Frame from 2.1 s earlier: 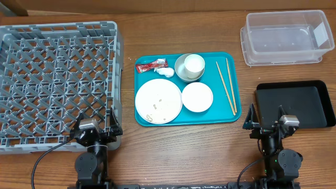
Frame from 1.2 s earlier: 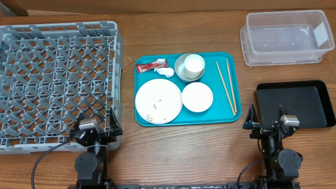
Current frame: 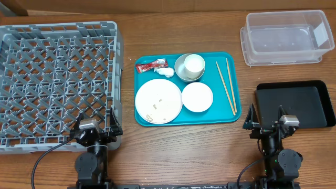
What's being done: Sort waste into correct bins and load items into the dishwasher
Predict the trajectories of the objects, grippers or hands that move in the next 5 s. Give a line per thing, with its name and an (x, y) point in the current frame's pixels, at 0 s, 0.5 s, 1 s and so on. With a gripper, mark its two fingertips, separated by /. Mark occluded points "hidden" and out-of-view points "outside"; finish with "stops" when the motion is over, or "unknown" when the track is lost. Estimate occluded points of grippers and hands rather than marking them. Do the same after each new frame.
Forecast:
robot's left gripper: (83, 114)/(110, 109) (83, 114)/(110, 109) (112, 112)/(131, 112) (125, 109)/(126, 121) (111, 93)/(133, 87) (141, 84)/(170, 86) (152, 64)/(174, 66) (150, 70)/(167, 71) (168, 73)/(185, 74) (209, 94)/(226, 105) (204, 102)/(217, 111)

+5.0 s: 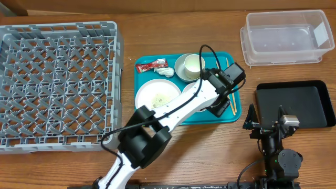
small pale pink bowl: (197, 97) (197, 97) (198, 98) (198, 98) (198, 98) hidden hidden (103, 41) (86, 48) (73, 55) (75, 56)
robot's left gripper: (204, 101)/(218, 110) (205, 109)/(211, 114) (210, 108)/(212, 109) (208, 106)/(214, 110) (208, 107)/(213, 111) (209, 110)/(209, 110) (218, 90)/(218, 90) (149, 34)/(149, 34) (85, 39)/(85, 39) (62, 51)/(62, 51) (69, 50)/(69, 50)

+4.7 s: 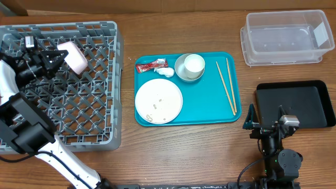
small pale pink bowl: (73, 57) (76, 55) (70, 53) (62, 58) (62, 59) (62, 60) (63, 61) (64, 66) stops
robot's left gripper: (68, 52)/(68, 52) (72, 51)/(72, 51) (72, 57)/(72, 55) (59, 71)/(63, 66) (43, 57)/(43, 56) (69, 45)/(69, 45) (62, 55)/(62, 55) (54, 68)/(54, 68) (83, 47)/(90, 41) (111, 59)/(127, 52) (115, 69)/(125, 64)

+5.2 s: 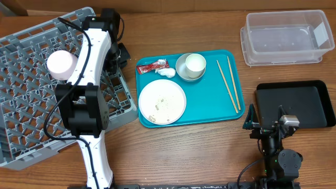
small pale pink bowl: (62, 65) (64, 66) (66, 67) (68, 67) (69, 65) stops
robot's left gripper: (117, 70)/(121, 68) (118, 73)/(119, 73) (118, 84)/(118, 84) (118, 92)/(119, 91) (118, 95)/(119, 96) (118, 85)/(119, 85) (117, 88)/(118, 88) (115, 92)/(116, 92) (103, 95)/(126, 94) (105, 77)/(130, 74) (131, 71)/(152, 62)

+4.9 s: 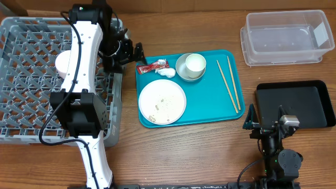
white cup: (195, 65) (195, 65) (195, 65) (195, 65) (195, 65) hidden hidden hidden hidden (83, 36) (87, 55)
robot's left gripper: (125, 72)/(147, 64) (161, 77)/(179, 76) (191, 54)/(203, 56) (200, 57)/(213, 63) (196, 67)/(206, 73) (199, 73)/(201, 73) (204, 56)/(204, 56) (154, 27)/(154, 27) (116, 17)/(116, 17) (87, 24)/(88, 24) (85, 58)/(85, 58)

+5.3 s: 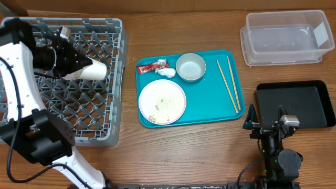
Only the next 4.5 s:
white cup: (91, 70) (81, 80) (79, 81) (77, 82) (78, 83) (79, 85) (75, 87) (71, 94) stops
robot's left gripper: (91, 63)/(91, 63) (77, 73)/(77, 73) (77, 72)/(77, 72) (70, 76)/(70, 76) (72, 78)/(72, 78) (71, 82)/(71, 80) (68, 94)/(68, 85) (48, 91)/(51, 81) (61, 78)/(61, 78) (60, 80)/(61, 80)

